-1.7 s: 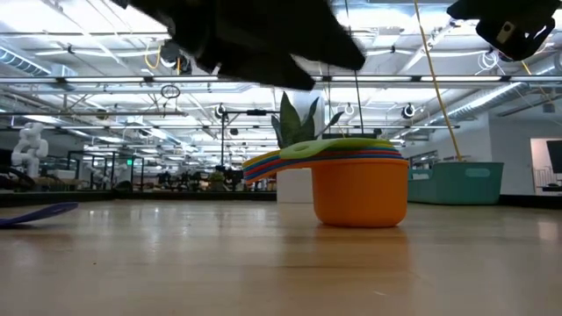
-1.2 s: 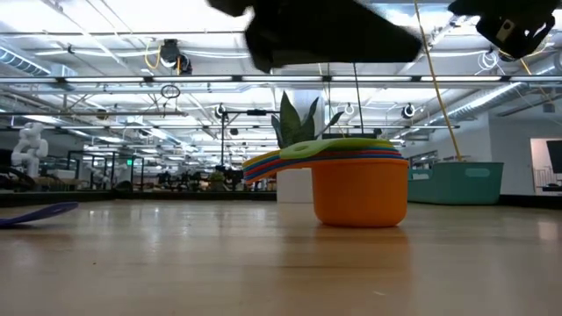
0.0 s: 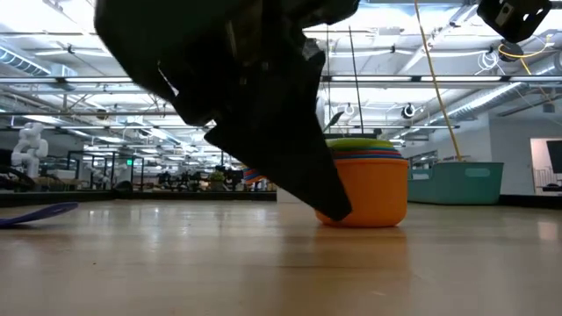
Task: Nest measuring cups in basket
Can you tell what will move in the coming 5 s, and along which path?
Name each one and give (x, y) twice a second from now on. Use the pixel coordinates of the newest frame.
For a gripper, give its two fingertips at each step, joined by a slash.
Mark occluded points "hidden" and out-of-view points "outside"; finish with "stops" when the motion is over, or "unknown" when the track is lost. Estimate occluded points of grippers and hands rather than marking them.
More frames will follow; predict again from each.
robot's left gripper: (341, 208)/(343, 209) (305, 162)/(306, 162) (305, 157)/(306, 158) (294, 171)/(295, 172) (281, 182)/(282, 183) (209, 106)/(208, 105) (117, 135)/(117, 135) (97, 138)/(107, 144) (74, 136)/(83, 141) (62, 165)/(77, 174) (51, 185)/(74, 200)
robot's right gripper: outside outside outside outside outside outside outside outside (498, 1)/(476, 45) (499, 25)/(471, 53) (560, 23)/(512, 54)

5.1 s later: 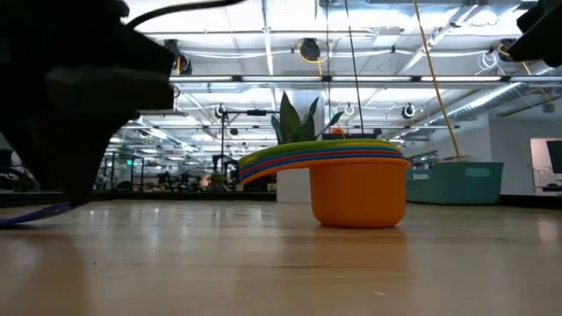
purple measuring cup: (13, 217) (13, 217) (7, 210) (4, 198) (11, 169) (127, 98) (272, 7) hidden hidden hidden hidden
robot's left gripper: (54, 188)/(79, 204) (48, 213)/(76, 232) (41, 221)/(43, 223) (33, 177)/(34, 178) (37, 126)/(37, 126) (149, 26)/(149, 26) outside outside outside outside outside
robot's right gripper: outside/(518, 52) outside/(530, 55) outside/(544, 58) outside/(544, 57) outside/(545, 58) outside/(551, 57) outside/(551, 48) outside outside outside outside

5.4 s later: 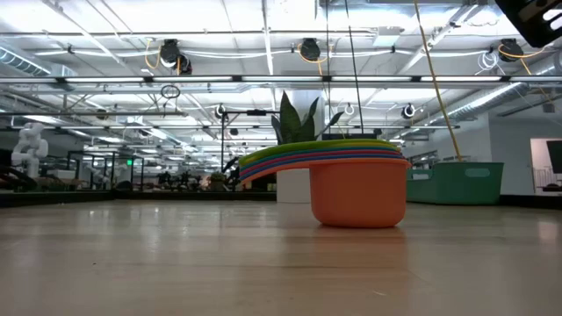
purple measuring cup: hidden hidden hidden hidden hidden (389, 3) (407, 16) (338, 64) (328, 87) (336, 92) (341, 119)
robot's left gripper: outside outside outside outside outside outside outside (288, 31)/(289, 29) (279, 53)/(280, 52) (292, 63)/(293, 60) (296, 91)/(300, 77)
robot's right gripper: outside outside outside outside outside outside/(547, 69) outside/(546, 42) outside/(540, 9) outside/(518, 10) stops

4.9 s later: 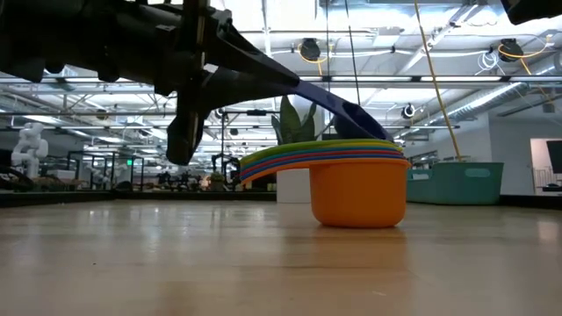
purple measuring cup: (344, 114) (328, 139) (325, 144) (325, 144) (324, 143) (323, 141) (351, 133) (369, 138) (370, 144) stops
lime green measuring cup: (328, 152) (328, 152) (328, 152) (328, 152) (328, 150) (327, 148) (352, 139) (369, 144) (369, 151) stops
orange measuring cup with nested blue, red and teal cups: (346, 183) (346, 183) (346, 183) (346, 183) (345, 181) (345, 178) (362, 172) (377, 178) (379, 184) stops
robot's left gripper: (297, 85)/(299, 79) (287, 101)/(302, 66) (297, 50)/(329, 12) (291, 116)/(334, 111) (288, 169)/(318, 173) (284, 185)/(295, 187) (308, 162)/(327, 156) (316, 163)/(340, 149) (305, 164)/(333, 137) (315, 153)/(349, 125) (306, 159)/(342, 132)
robot's right gripper: outside/(519, 10) outside/(520, 10) outside/(520, 10) outside/(522, 8) outside/(533, 8) outside/(533, 8) outside/(525, 3) outside/(527, 5) outside/(528, 5) outside/(529, 2) outside

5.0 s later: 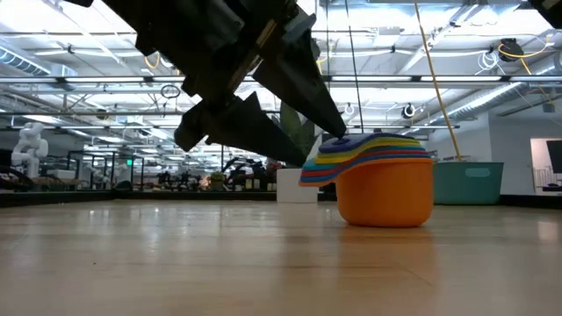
purple measuring cup: (370, 143) (371, 143) (371, 143) (388, 142) (413, 140) (458, 140) stops
lime green measuring cup: (369, 151) (370, 151) (370, 151) (386, 150) (410, 149) (456, 147) stops
orange measuring cup with nested blue, red and teal cups: (378, 184) (378, 184) (378, 184) (390, 185) (406, 185) (436, 182) stops
robot's left gripper: (306, 159)/(342, 132) (312, 152)/(351, 118) (271, 150)/(306, 125) (300, 204)/(315, 196) (379, 208)/(393, 197) (419, 181)/(436, 170) (377, 152)/(391, 141) (270, 94)/(275, 91) (225, 32)/(228, 30) (226, 9)/(230, 3) (223, 3)/outside
robot's right gripper: outside outside outside outside outside outside outside outside/(519, 9) outside outside outside

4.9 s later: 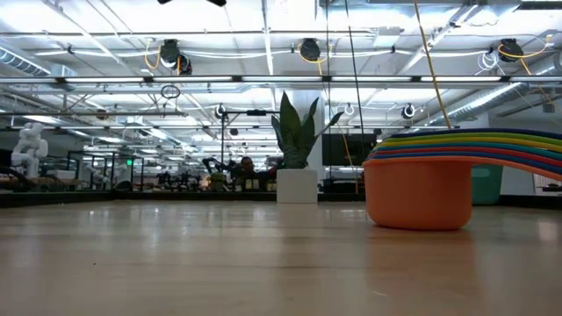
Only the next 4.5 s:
purple measuring cup: (458, 140) (458, 140) (458, 140) (458, 140) (458, 140) (458, 140) (458, 140) (458, 140) (451, 136) (448, 134)
robot's left gripper: (225, 5)/outside outside outside outside stops
robot's right gripper: outside outside outside (525, 6)/(540, 55) (479, 88)/(515, 130) (466, 152)/(499, 189) (470, 205)/(489, 221) (511, 214)/(518, 225) (515, 218)/(519, 223) (522, 219)/(524, 222)

